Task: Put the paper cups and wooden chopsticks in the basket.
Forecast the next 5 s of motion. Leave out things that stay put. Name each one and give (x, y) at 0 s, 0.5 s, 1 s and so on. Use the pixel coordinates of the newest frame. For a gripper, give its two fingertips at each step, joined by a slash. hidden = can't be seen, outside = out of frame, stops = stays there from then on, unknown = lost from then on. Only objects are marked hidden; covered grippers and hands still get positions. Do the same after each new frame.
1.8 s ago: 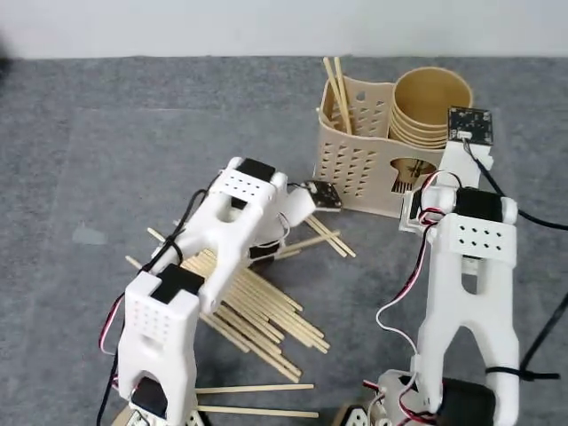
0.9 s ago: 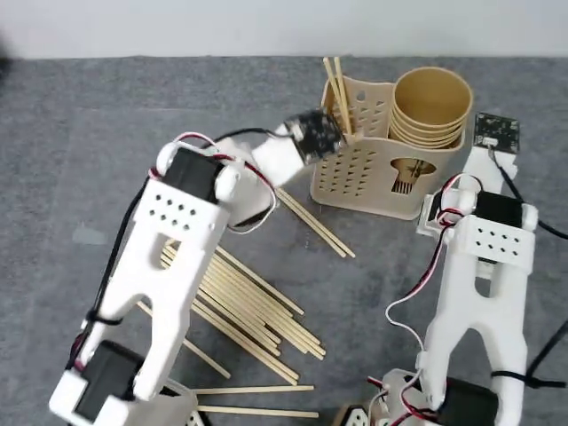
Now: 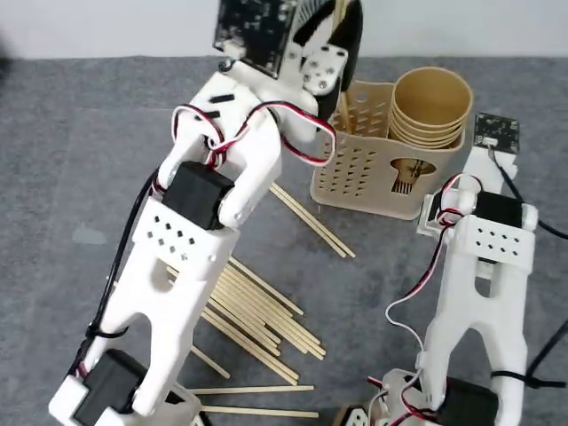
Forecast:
wooden chopstick: (335, 35) (367, 44) (366, 71) (365, 98) (365, 120) stops
wooden chopstick: (293, 209) (293, 209) (293, 209) (293, 209) (293, 209) (293, 209) (293, 209) (292, 209) (278, 223) (256, 246) (253, 252)
wooden chopstick: (301, 209) (301, 209) (301, 209) (301, 209) (301, 209) (301, 209) (301, 209) (300, 209) (288, 223) (273, 242) (275, 241)
left gripper: (348, 7)/(335, 5) (380, 25)/(364, 25) (280, 62)/(259, 64) (180, 99)/(155, 102) (98, 135)/(70, 140) (91, 169)/(66, 174) (84, 202)/(63, 208) (80, 222)/(60, 229) stops
right gripper: (430, 222)/(451, 227) (430, 222)/(451, 227) (417, 226)/(439, 230) (405, 231)/(428, 232) (386, 232)/(409, 231) (338, 218)/(360, 213) (290, 205)/(310, 195) (262, 201)/(282, 188) (257, 212)/(274, 200) (242, 227)/(259, 214) (233, 243)/(250, 230)

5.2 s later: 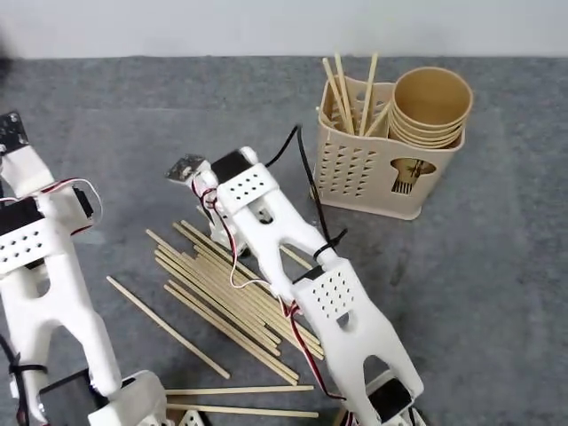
wooden chopstick: (256, 254) (250, 246) (244, 238) (277, 124) hidden hidden (381, 78) (371, 117) (372, 46) (374, 49) (374, 78)
wooden chopstick: (273, 241) (257, 243) (250, 236) (282, 123) hidden hidden (387, 87) (380, 131) (377, 52) (378, 52) (378, 81)
right gripper: (234, 247)/(248, 234) (236, 240)/(243, 233) (231, 231)/(238, 224) (267, 123)/(280, 116) (324, 30)/(340, 26) (365, 11)/(383, 10) (373, 55)/(393, 55) (365, 110)/(384, 108) (369, 27)/(386, 25) (365, 33)/(385, 31) (348, 86)/(370, 83)

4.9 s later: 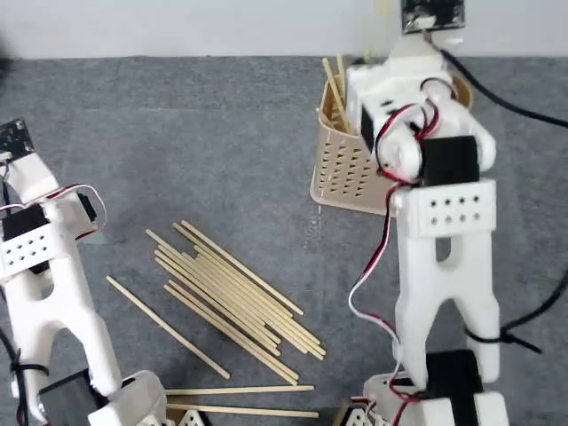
wooden chopstick: (375, 71) (372, 104) (369, 130) (369, 130) (369, 130) (369, 130) (369, 130) (369, 130) (369, 130) hidden hidden
wooden chopstick: (379, 75) (374, 108) (369, 135) (369, 135) (369, 135) (369, 135) (369, 135) (369, 135) (369, 135) hidden hidden
wooden chopstick: (242, 267) (242, 267) (242, 267) (241, 267) (236, 265) (237, 249) (241, 226) (247, 169) (278, 71) (322, 26) (341, 46)
wooden chopstick: (233, 270) (233, 270) (233, 270) (233, 270) (233, 270) (235, 254) (238, 228) (252, 192) (300, 199) (346, 257) (349, 255)
wooden chopstick: (257, 296) (257, 296) (257, 296) (257, 296) (257, 294) (259, 286) (263, 274) (261, 245) (255, 219) (253, 228) (254, 228)
wooden chopstick: (262, 304) (262, 304) (262, 304) (262, 304) (262, 304) (266, 300) (272, 295) stops
left gripper: (83, 227)/(64, 234) (73, 238)/(53, 245) (63, 246)/(43, 254) stops
right gripper: (360, 62)/(383, 60) (297, 180)/(318, 172) (243, 277)/(262, 262) (229, 282)/(246, 266) (225, 277)/(237, 265) (230, 257)/(240, 248) (238, 229)/(249, 222) (245, 169)/(258, 163) (272, 64)/(287, 59) (314, 12)/(330, 9) (332, 30)/(352, 28)

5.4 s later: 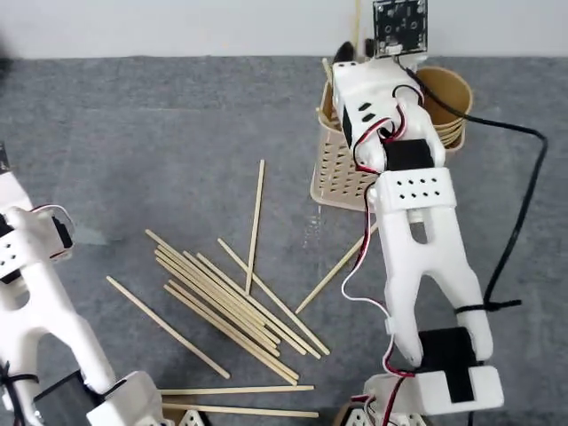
wooden chopstick: (356, 62) hidden hidden (371, 154) stops
left gripper: (60, 248)/(41, 255) (88, 242)/(66, 248) (149, 227)/(124, 231) (189, 238)/(160, 239) (196, 247)/(168, 247) (198, 252)/(171, 252) (204, 259)/(172, 261) (201, 255)/(171, 256) (176, 262)/(146, 266) (151, 291)/(122, 304) (172, 285)/(136, 308)
right gripper: (346, 44)/(369, 43) (351, 132)/(377, 128) (362, 227)/(390, 224) (399, 241)/(429, 239) (406, 247)/(437, 243) stops

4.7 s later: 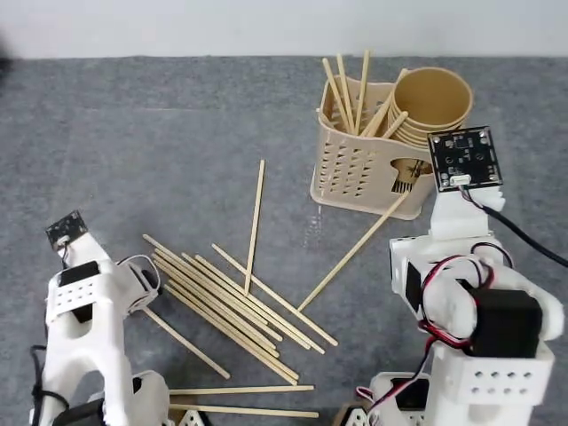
wooden chopstick: (259, 304) (259, 304) (259, 304) (249, 312) (239, 319) (229, 326) (228, 327) stops
wooden chopstick: (206, 279) (206, 279) (206, 279) (201, 281) (196, 283) (191, 286) (193, 229) (194, 172) (214, 111) (273, 44) (333, 35)
wooden chopstick: (219, 294) (219, 294) (219, 294) (213, 298) (207, 303) (201, 308) (195, 253) (189, 197) (206, 174) (216, 179) (216, 179)
wooden chopstick: (214, 301) (214, 301) (214, 301) (204, 307) (195, 313) (186, 319) (190, 319) (194, 318) stops
wooden chopstick: (216, 308) (216, 308) (216, 308) (213, 317) (210, 325) (208, 334) (211, 333) (215, 332) stops
wooden chopstick: (233, 329) (233, 329) (233, 329) (221, 336) (209, 342) (197, 349) stops
wooden chopstick: (230, 335) (230, 335) (230, 335) (214, 343) (198, 351) (182, 359) stops
wooden chopstick: (168, 327) (168, 327) (161, 341) (158, 345) (155, 348) (152, 352) stops
left gripper: (154, 293)/(126, 309) (184, 280)/(142, 307) (184, 288)/(140, 314) (184, 277)/(151, 297) (185, 267)/(162, 280) (186, 257)/(172, 263) (187, 203)/(174, 208) (188, 148)/(176, 153) (207, 81)/(195, 86) (266, 18)/(254, 24) (329, 5)/(317, 9)
right gripper: (404, 249)/(434, 246) (404, 249)/(434, 246) (404, 249)/(434, 246) (404, 249)/(434, 246) (404, 249)/(434, 246) (404, 249)/(434, 246) (408, 256)/(438, 253) (413, 262)/(441, 260) (424, 279)/(451, 279) (432, 297)/(457, 296) (433, 300)/(458, 298)

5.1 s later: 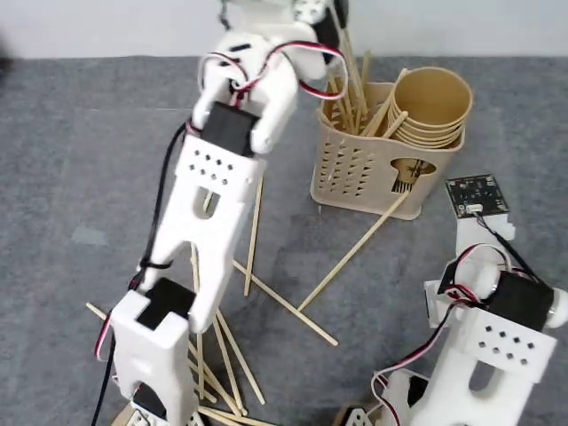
wooden chopstick: (344, 35) (344, 70) (337, 106) (330, 142) stops
left gripper: (342, 4)/(329, 8) (306, 28)/(289, 30) (224, 63)/(200, 67) (142, 98)/(111, 105) (135, 128)/(107, 135) (128, 155)/(105, 161) (126, 165)/(105, 168) (127, 170)/(106, 174) (127, 171)/(106, 174) (127, 171)/(106, 175) (130, 175)/(109, 177)
right gripper: (433, 300)/(458, 298) (423, 294)/(448, 293) (406, 285)/(431, 284) (389, 275)/(414, 275) (369, 256)/(393, 256) (354, 240)/(377, 241) (357, 235)/(378, 237) (357, 234)/(377, 237) (357, 242)/(377, 243) (347, 266)/(369, 262) (349, 273)/(370, 262)

